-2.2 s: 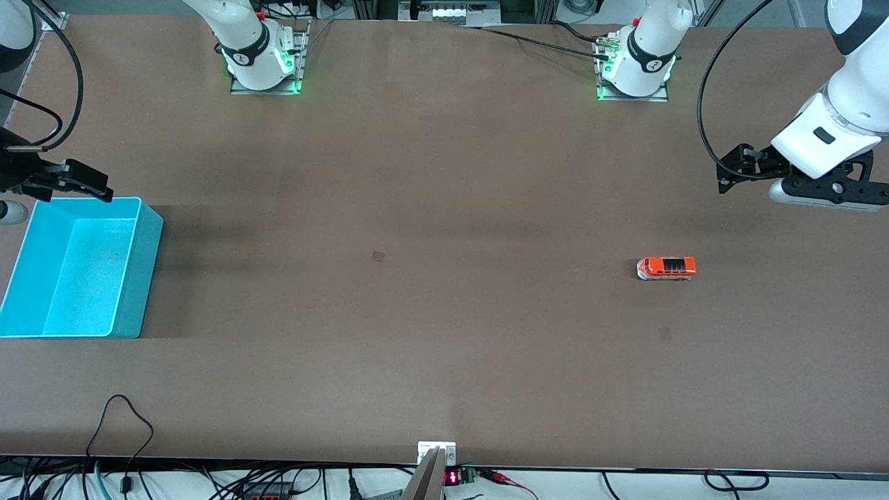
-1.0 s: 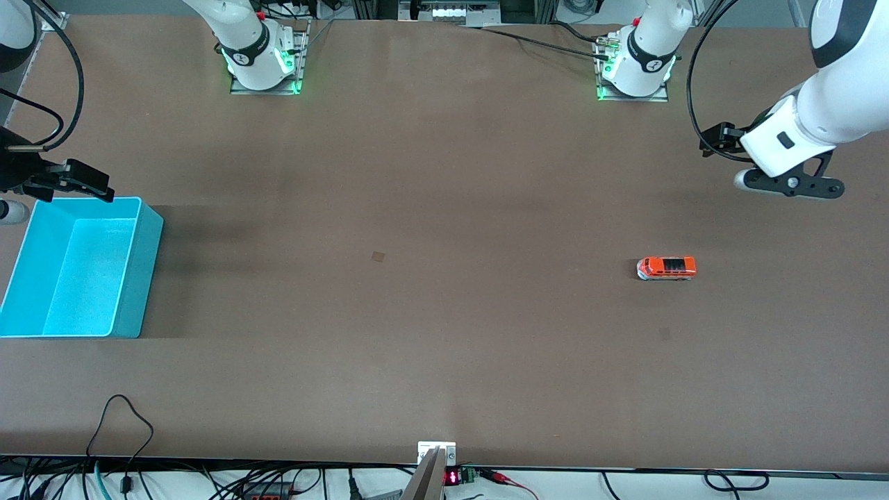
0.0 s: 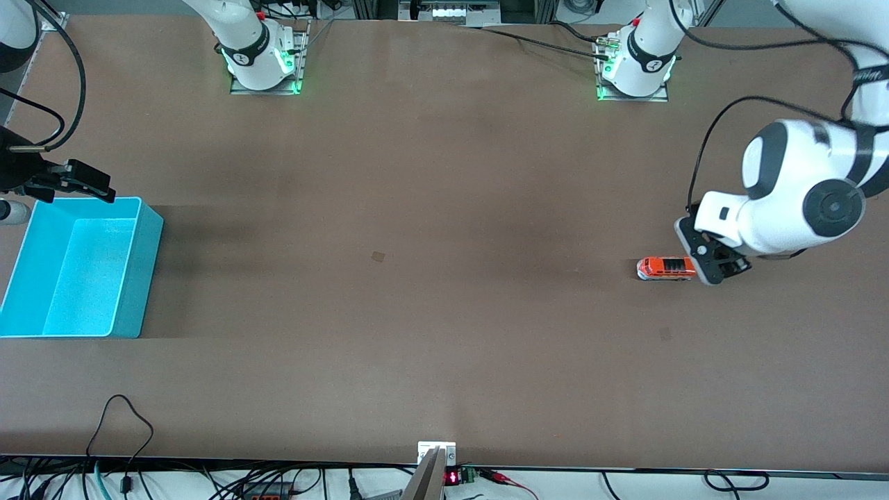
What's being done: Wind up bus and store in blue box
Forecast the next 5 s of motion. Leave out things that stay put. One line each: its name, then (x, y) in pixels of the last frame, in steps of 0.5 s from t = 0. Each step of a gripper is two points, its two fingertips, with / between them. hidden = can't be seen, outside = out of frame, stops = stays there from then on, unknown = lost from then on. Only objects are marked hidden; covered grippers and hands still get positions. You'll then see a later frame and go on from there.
orange toy bus: (667, 268) (667, 268) (667, 268) (666, 268) (664, 268) (669, 267) (708, 268) (727, 268) (722, 267) (641, 263) (520, 259)
robot's left gripper: (689, 222)/(710, 259) (677, 254)/(686, 291) (672, 247)/(678, 283) (667, 254)/(671, 276) (666, 256)/(669, 274) (670, 256)/(672, 274) (709, 256)/(711, 275) (743, 257)/(746, 276) (741, 254)/(744, 281) (752, 233)/(757, 270) (776, 196)/(791, 235)

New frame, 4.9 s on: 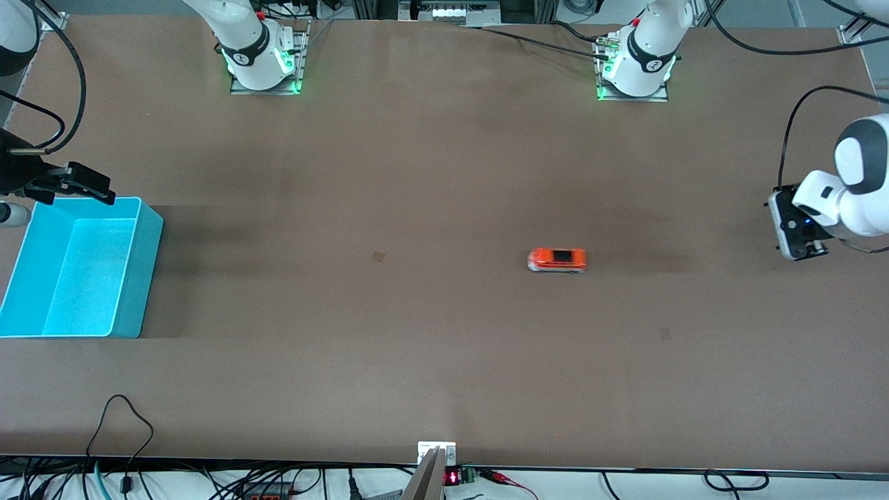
orange toy bus: (557, 260) (400, 255) (233, 250) (185, 247) stops
robot's left gripper: (768, 206)/(779, 245) (789, 179)/(813, 217) (793, 171)/(824, 207) (784, 166)/(822, 193) (738, 167)/(787, 182) (727, 185)/(782, 193) (734, 210)/(791, 213) (731, 184)/(788, 185) stops
robot's right gripper: (55, 199)/(110, 200) (55, 199)/(110, 200) (55, 199)/(110, 200) (56, 200)/(111, 200) (74, 206)/(127, 205) (125, 224)/(170, 212) (148, 231)/(176, 200) (160, 241)/(177, 206) (161, 257)/(175, 223) (177, 261)/(188, 227) (181, 260)/(192, 227)

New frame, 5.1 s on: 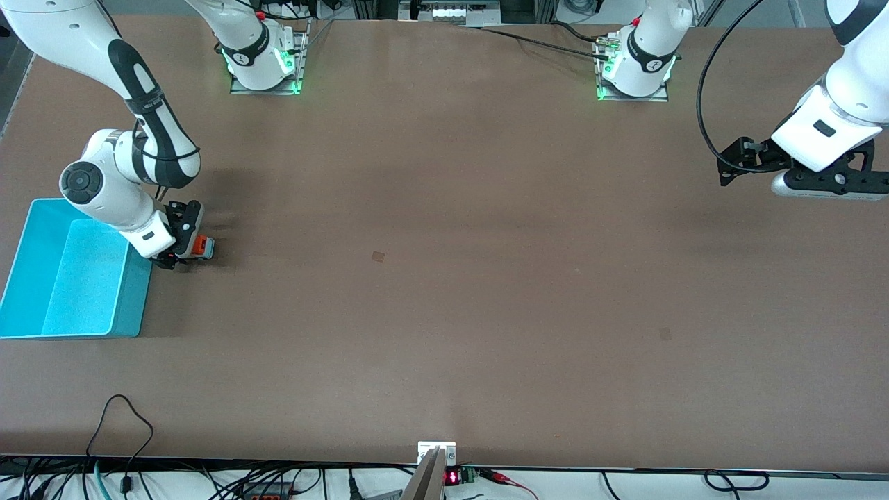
orange toy bus: (185, 247) (185, 247) (177, 253) (132, 251) (94, 244) (93, 249) (92, 254) stops
robot's right gripper: (182, 261)/(193, 228) (186, 257)/(193, 237) (181, 270)/(195, 253) (111, 259)/(136, 250) (78, 242)/(104, 240) (74, 250)/(98, 251) (90, 258)/(112, 259) (64, 266)/(103, 263) (21, 269)/(68, 263) (30, 236)/(83, 230) (28, 179)/(87, 176)

